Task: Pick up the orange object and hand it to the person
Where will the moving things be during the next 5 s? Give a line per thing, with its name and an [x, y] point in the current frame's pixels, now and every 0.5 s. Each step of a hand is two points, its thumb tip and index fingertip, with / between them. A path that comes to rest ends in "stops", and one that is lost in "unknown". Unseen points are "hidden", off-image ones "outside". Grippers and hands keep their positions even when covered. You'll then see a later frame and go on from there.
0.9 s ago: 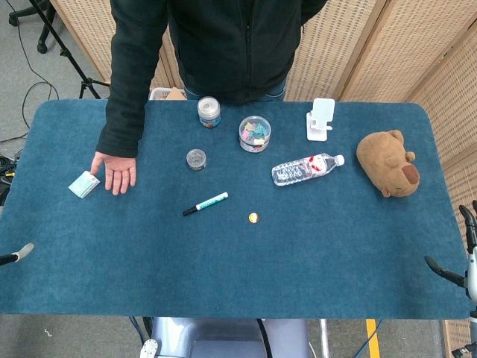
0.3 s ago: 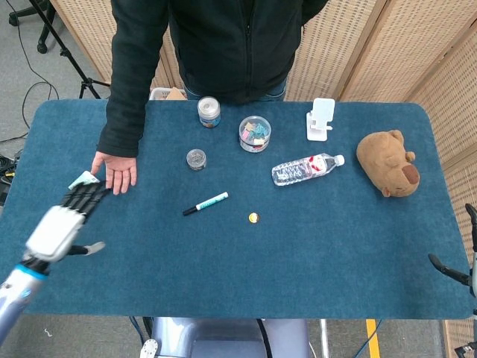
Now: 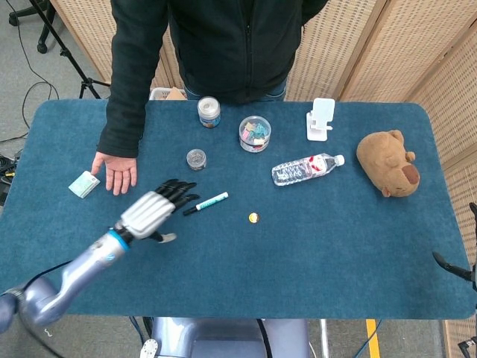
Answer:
small round orange object: [253, 218] [253, 218] [253, 218] [253, 218] [254, 218] [254, 219] [231, 198] [174, 165] [120, 163] [113, 168] [117, 172]
left robot hand: [175, 236]/[199, 196] [220, 225]/[238, 201] [242, 223]/[257, 207] [247, 224]/[259, 213] [249, 223]/[258, 214] [251, 223]/[258, 216] [228, 203]/[234, 194] [172, 173]/[176, 160] [118, 171]/[120, 157] [109, 176]/[113, 153] [109, 179]/[111, 132]
right robot hand: [433, 252]/[471, 203] [437, 251]/[476, 202] [441, 250]/[476, 202] [444, 250]/[476, 202] [446, 250]/[476, 202] [445, 250]/[476, 202] [444, 251]/[476, 202] [438, 252]/[475, 202] [433, 252]/[469, 203] stops

